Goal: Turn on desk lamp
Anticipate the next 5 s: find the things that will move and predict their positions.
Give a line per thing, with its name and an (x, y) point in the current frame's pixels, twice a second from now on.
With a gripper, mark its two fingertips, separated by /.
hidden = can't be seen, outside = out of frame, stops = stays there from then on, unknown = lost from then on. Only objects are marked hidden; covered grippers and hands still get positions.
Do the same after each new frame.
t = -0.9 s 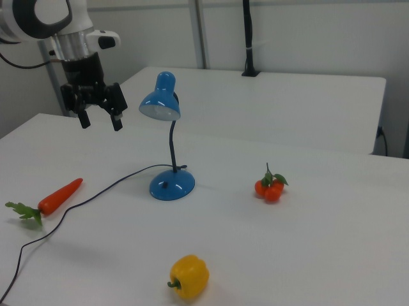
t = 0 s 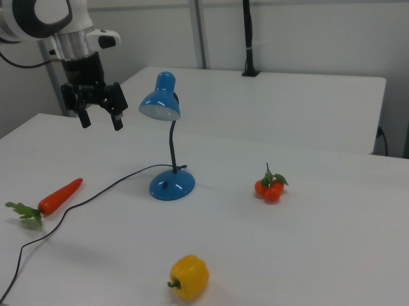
gripper: (126, 128)/(98, 126) (126, 128)/(98, 126) (124, 130)/(101, 129) (115, 133)/(112, 132) (114, 137)/(113, 137) (125, 155)/(125, 155) (141, 178)/(140, 178) (154, 190)/(153, 190) (164, 188)/(164, 188) (167, 184)/(167, 184) (170, 181)/(170, 181)

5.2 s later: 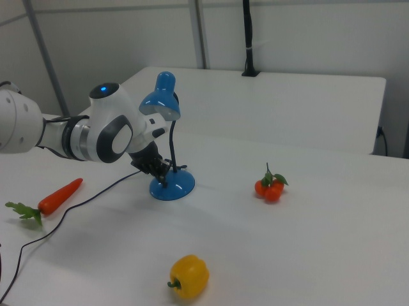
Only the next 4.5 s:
gripper: (171, 180)/(171, 180) (174, 180)/(173, 180) (176, 180)/(175, 180) (176, 180)/(175, 180) (177, 180)/(176, 179) (177, 179)/(177, 179) (163, 181)/(162, 181) (130, 161)/(129, 160) (127, 137)/(121, 136) (139, 135)/(111, 132)

